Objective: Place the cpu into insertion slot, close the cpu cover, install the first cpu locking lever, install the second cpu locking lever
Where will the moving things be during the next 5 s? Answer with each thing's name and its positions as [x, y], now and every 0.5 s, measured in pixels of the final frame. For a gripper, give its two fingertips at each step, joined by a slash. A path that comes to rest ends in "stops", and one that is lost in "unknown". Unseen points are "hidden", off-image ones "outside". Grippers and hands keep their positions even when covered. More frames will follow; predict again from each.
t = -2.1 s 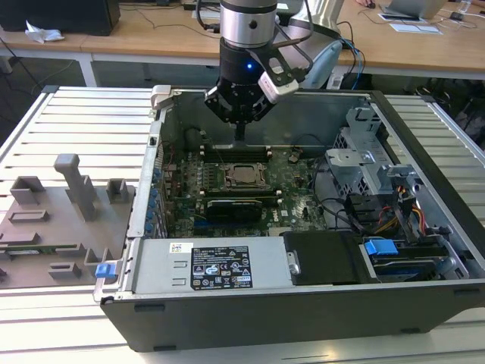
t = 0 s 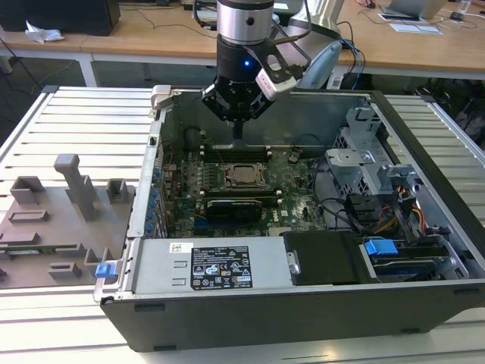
gripper: [237, 137]/[237, 137] [237, 137]/[236, 137] [232, 137]/[232, 137] [227, 137]/[227, 137] [222, 137]/[222, 137] [217, 137]/[217, 137] [212, 137]/[212, 137] [206, 137]/[205, 137] [201, 137]/[201, 137] [195, 137]/[195, 137] [188, 137]/[188, 137]

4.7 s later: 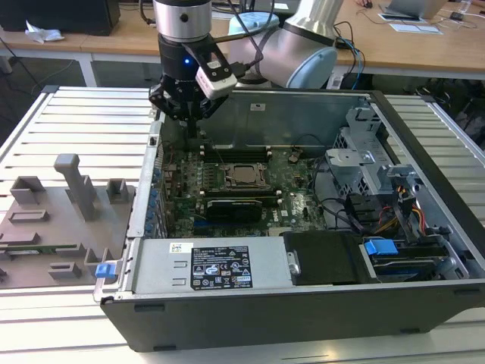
gripper: [192, 137]/[192, 137] [186, 137]/[186, 137] [183, 137]/[182, 137] [181, 137]/[180, 137] [178, 138]/[178, 138] [178, 139]/[177, 139] [178, 139]/[178, 139] [180, 139]/[180, 139] [186, 140]/[186, 140] [192, 142]/[191, 142] [196, 144]/[195, 144]

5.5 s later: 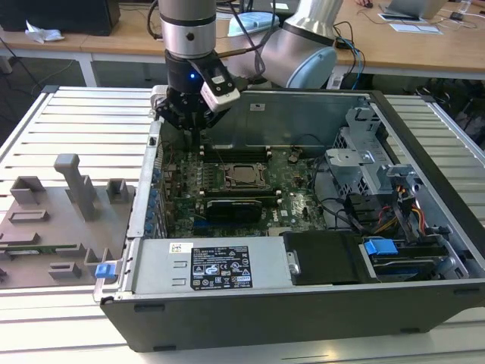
metal cpu locking lever: [217, 152] [217, 152] [218, 152] [219, 152] [221, 152] [222, 152] [225, 152] [228, 152] [232, 153] [236, 153] [237, 154]
gripper: [197, 145]/[196, 146] [199, 147]/[199, 147] [201, 146]/[201, 146] [206, 145]/[206, 145] [211, 145]/[211, 145] [215, 145]/[215, 145] [217, 145]/[217, 145] [220, 145]/[220, 145] [222, 145]/[222, 145] stops

